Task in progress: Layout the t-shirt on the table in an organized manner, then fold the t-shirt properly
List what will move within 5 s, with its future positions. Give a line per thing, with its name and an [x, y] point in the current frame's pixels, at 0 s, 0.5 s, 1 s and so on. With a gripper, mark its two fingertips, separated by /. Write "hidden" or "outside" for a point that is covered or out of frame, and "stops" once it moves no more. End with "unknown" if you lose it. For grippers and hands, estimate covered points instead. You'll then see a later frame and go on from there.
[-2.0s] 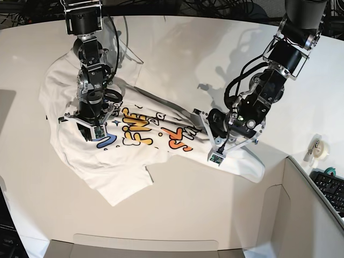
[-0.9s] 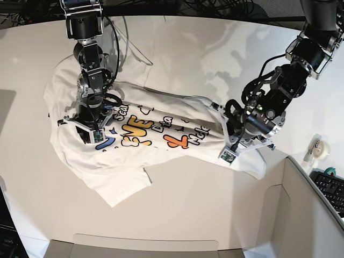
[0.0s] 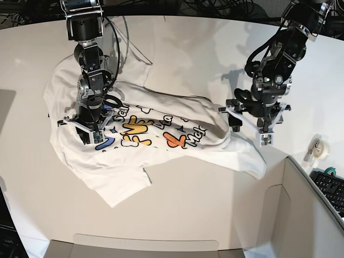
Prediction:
robot's left gripper: [252, 127]/[231, 129] [216, 92]/[196, 92] [209, 98]/[188, 97] [225, 92]/[215, 96] [201, 97]/[190, 96] [206, 96]/[193, 94] [210, 102]/[195, 98] [201, 105]/[188, 100] [202, 104]/[202, 104] [224, 105]/[222, 105] [222, 105]/[211, 107]

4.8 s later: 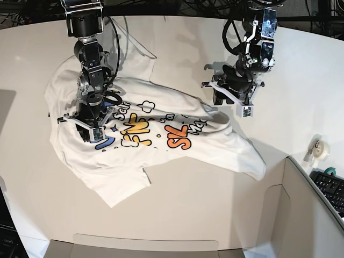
white printed t-shirt: [134, 119] [134, 119] [134, 120] [134, 121] [137, 120] [141, 119] [142, 119] [143, 119] [146, 117] stops
robot's left gripper: [226, 101]/[216, 102] [215, 105]/[205, 107] [209, 108]/[199, 113] [213, 113]/[206, 122] [215, 116]/[214, 116] [242, 119]/[241, 119] [243, 118]/[241, 117] [247, 126]/[246, 125] [234, 92]/[232, 89] [241, 108]/[225, 98] [230, 102]/[211, 95]

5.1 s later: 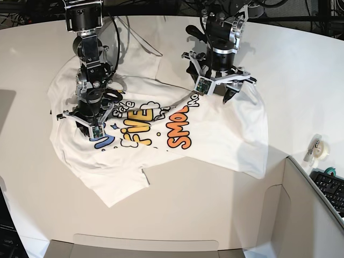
white printed t-shirt: [149, 116] [149, 116] [149, 116] [149, 116] [149, 116] [149, 116] [150, 116] [148, 116] [137, 116] [130, 116] [129, 115]
robot's left gripper: [224, 101]/[205, 94] [215, 104]/[196, 102] [193, 113]/[180, 116] [179, 98]/[170, 97] [215, 71]/[205, 71] [239, 69]/[227, 70] [245, 73]/[234, 75] [258, 79]/[247, 81] [275, 79]/[265, 80] [287, 80]/[277, 81] [269, 77]/[255, 77]
robot's right gripper: [90, 127]/[88, 127] [90, 130]/[87, 130] [90, 121]/[87, 122] [99, 118]/[96, 118] [97, 100]/[94, 101] [102, 78]/[100, 79] [104, 71]/[102, 72] [105, 73]/[103, 74] [75, 76]/[73, 77] [66, 76]/[64, 77] [75, 87]/[72, 88]

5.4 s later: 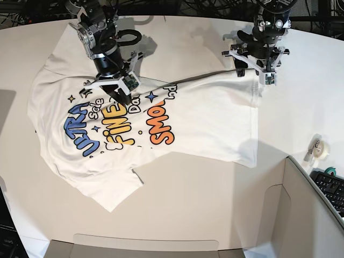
robot's left gripper: [256, 72]/[241, 73] [245, 58]/[230, 60] [259, 69]/[244, 69] [272, 74]/[252, 75] [263, 70]/[246, 77] [259, 71]/[248, 75] [254, 79]/[254, 79] [280, 75]/[262, 87] [266, 67]/[251, 80] [263, 69]/[256, 75] [262, 69]/[257, 74]
robot's right gripper: [120, 97]/[117, 99] [167, 133]/[164, 135] [160, 121]/[158, 123] stops

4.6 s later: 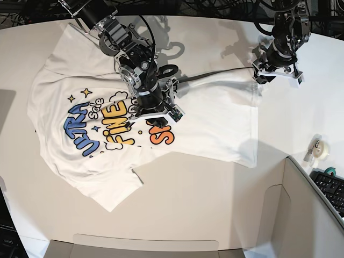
white printed t-shirt: [127, 114] [127, 114] [127, 114] [125, 115] [122, 116] stops
robot's left gripper: [263, 69]/[256, 75] [261, 70]/[259, 71] [258, 74]/[257, 74] [248, 114]/[248, 114] [234, 134]/[234, 134] [230, 157]/[229, 157] [237, 148]/[228, 161] [241, 124]/[236, 138] [242, 137]/[236, 150] [241, 138]/[233, 149] [232, 142]/[230, 144]
robot's right gripper: [159, 121]/[157, 123] [159, 121]/[157, 123] [163, 122]/[161, 124] [168, 125]/[166, 126] [164, 126]/[162, 127] [165, 122]/[162, 124] [162, 123]/[159, 124] [159, 120]/[157, 121] stops

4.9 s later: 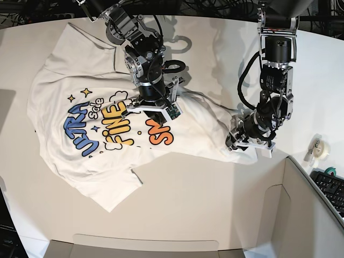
white printed t-shirt: [120, 117] [128, 118] [130, 117] [131, 117] [132, 117] [132, 117] [132, 117] [132, 117] [133, 117] [135, 116] [139, 115]
robot's left gripper: [231, 140]/[225, 146] [245, 150]/[245, 150] [248, 140]/[248, 140] [253, 137]/[252, 138] [254, 134]/[254, 134] [261, 131]/[255, 136] [255, 132]/[248, 138] [254, 133]/[247, 138] [258, 137]/[258, 137] [271, 132]/[271, 132] [275, 93]/[275, 93]
robot's right gripper: [160, 117]/[157, 119] [144, 135]/[141, 136] [151, 135]/[149, 136] [153, 134]/[150, 135] stops

